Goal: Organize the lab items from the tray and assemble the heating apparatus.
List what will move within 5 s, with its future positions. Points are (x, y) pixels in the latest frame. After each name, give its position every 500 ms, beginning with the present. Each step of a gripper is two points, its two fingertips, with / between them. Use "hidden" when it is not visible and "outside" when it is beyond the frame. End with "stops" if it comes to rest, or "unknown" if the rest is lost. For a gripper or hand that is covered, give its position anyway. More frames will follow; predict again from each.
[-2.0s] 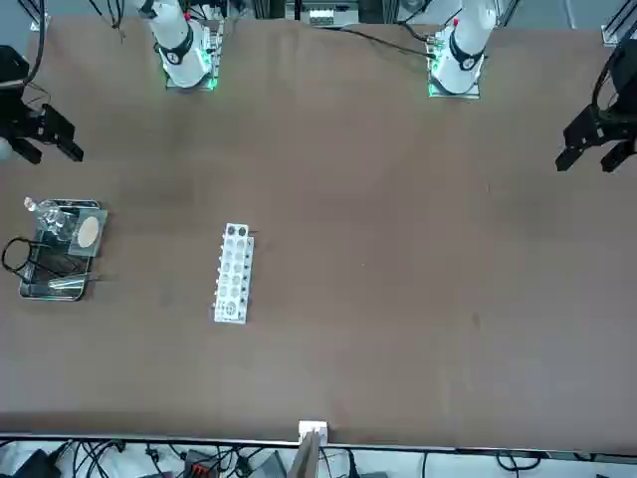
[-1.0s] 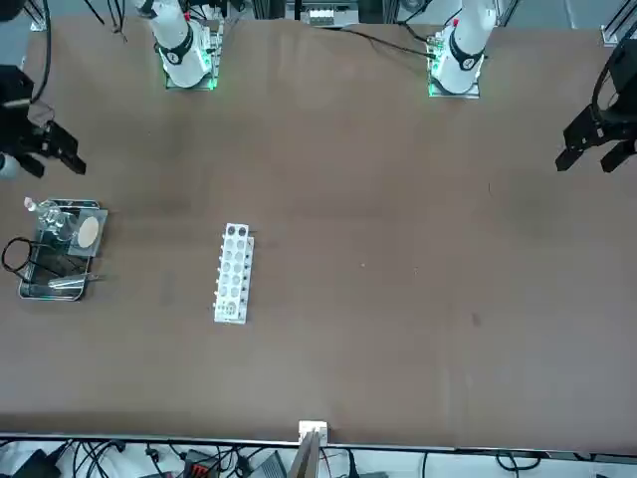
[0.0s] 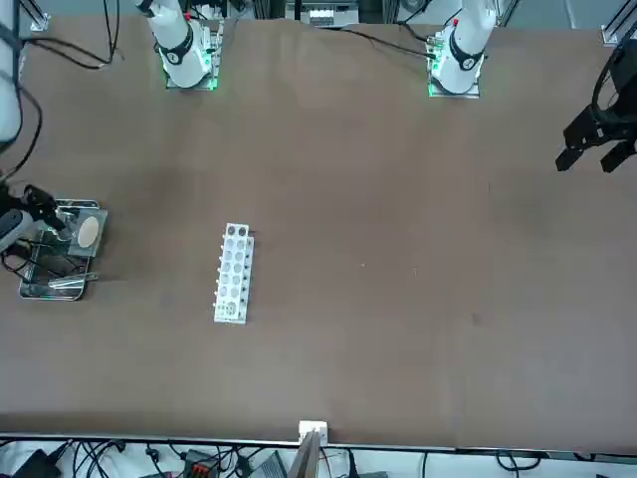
left gripper: (62, 228)/(28, 256) (66, 243)/(40, 276) (71, 251)/(51, 286) (78, 254)/(62, 286) (85, 257)/(72, 286) (89, 260)/(80, 286) (97, 262)/(88, 287) (98, 262)/(90, 287) (98, 264)/(91, 287) stops

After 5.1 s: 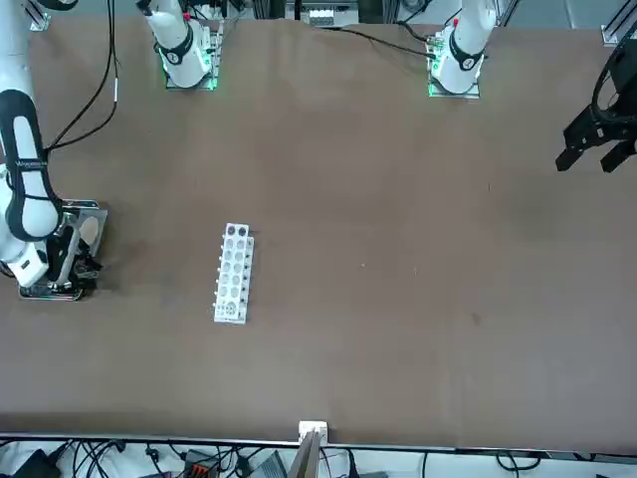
clear glass test tube: (73, 280) (74, 281) (71, 283) (67, 287) (53, 297) (54, 302) (64, 305) (102, 308) (160, 306) (182, 297) (210, 298)
left gripper: (102, 268)/(96, 286) (100, 270)/(95, 286) (93, 276)/(89, 292) (85, 284)/(81, 300) (74, 295)/(66, 311) (74, 300)/(66, 317) (86, 300)/(77, 318) (120, 297)/(113, 315) (161, 296)/(156, 315) (179, 285)/(174, 305) (206, 282)/(202, 302)

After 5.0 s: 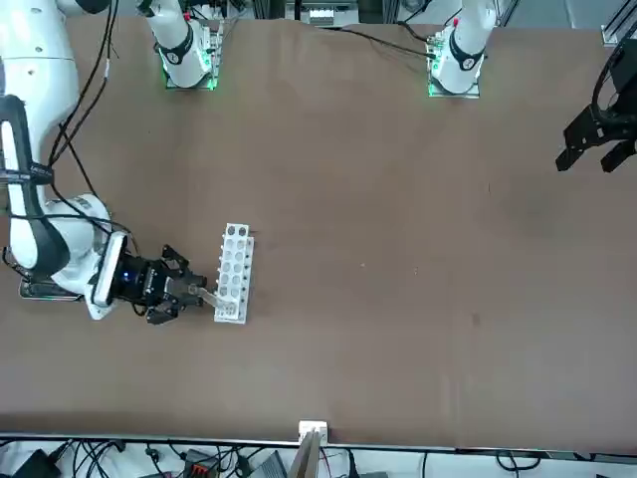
clear glass test tube: (210, 298) (212, 302) (214, 303) (216, 303) (218, 302) (218, 302) (219, 302) stops
left gripper: (206, 282)/(202, 302) (210, 287)/(206, 307) (213, 290)/(209, 308) (215, 290)/(210, 308) (217, 289)/(212, 307) (217, 288)/(213, 307) (219, 288)/(215, 306) (221, 287)/(217, 305) (222, 286)/(218, 304) stops

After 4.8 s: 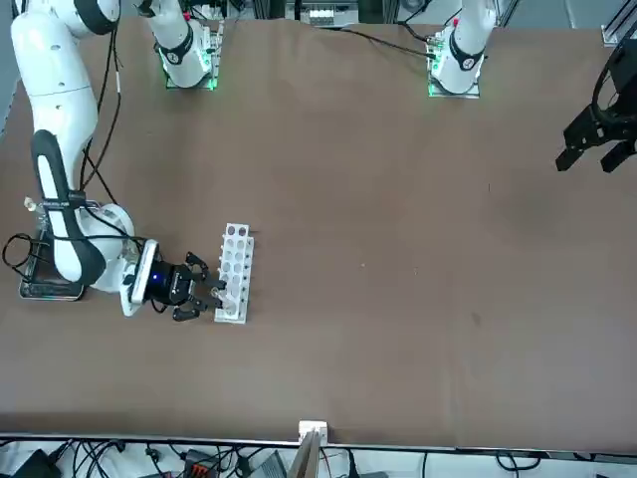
left gripper: (226, 285)/(222, 304) (227, 285)/(223, 304) (226, 282)/(220, 310) (217, 285)/(212, 317) (137, 268)/(126, 313) (65, 235)/(44, 289) (33, 225)/(9, 251) (11, 195)/(0, 219) (16, 190)/(3, 208) (29, 203)/(17, 210) (38, 206)/(30, 209)

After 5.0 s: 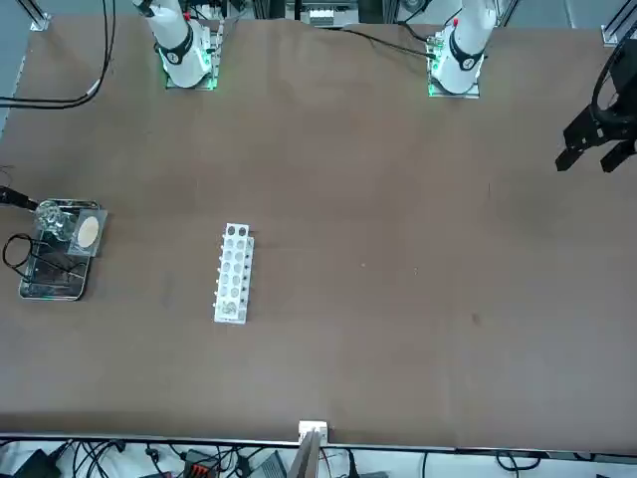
glass alcohol lamp: (48, 215) (48, 215) (48, 215) (48, 215) (48, 215) (48, 216) (49, 216) (44, 221) (33, 223) (62, 221) (100, 231)
left gripper: (38, 206)/(30, 209) (42, 207)/(36, 210) (43, 208)/(37, 211) (44, 209)/(39, 212) (46, 209)/(41, 213) (46, 210)/(42, 214) (47, 210)/(43, 214) (42, 215)/(38, 219) (29, 213)/(25, 218) (57, 212)/(53, 217) (99, 222)/(95, 227)

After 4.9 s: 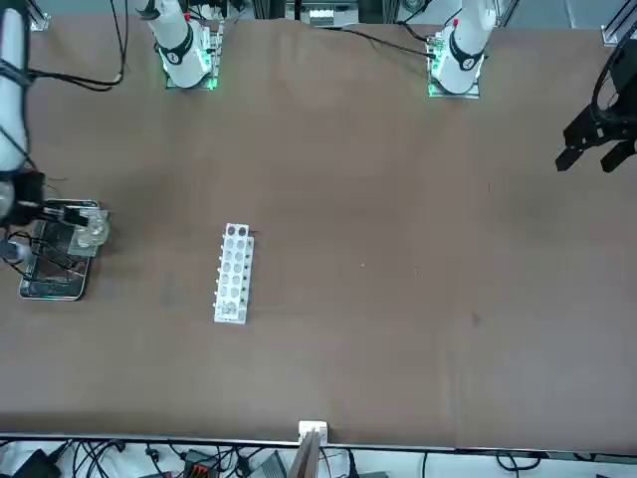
glass alcohol lamp: (92, 229) (127, 236) (149, 237) (156, 232) stops
left gripper: (89, 220)/(85, 225) (128, 228)/(124, 234) (152, 230)/(148, 236) (160, 225)/(156, 231) (162, 226)/(158, 232) (140, 231)/(136, 237) (56, 210)/(47, 223) (47, 223)/(40, 234) (39, 236)/(32, 245) (36, 242)/(30, 250) (39, 243)/(33, 250)

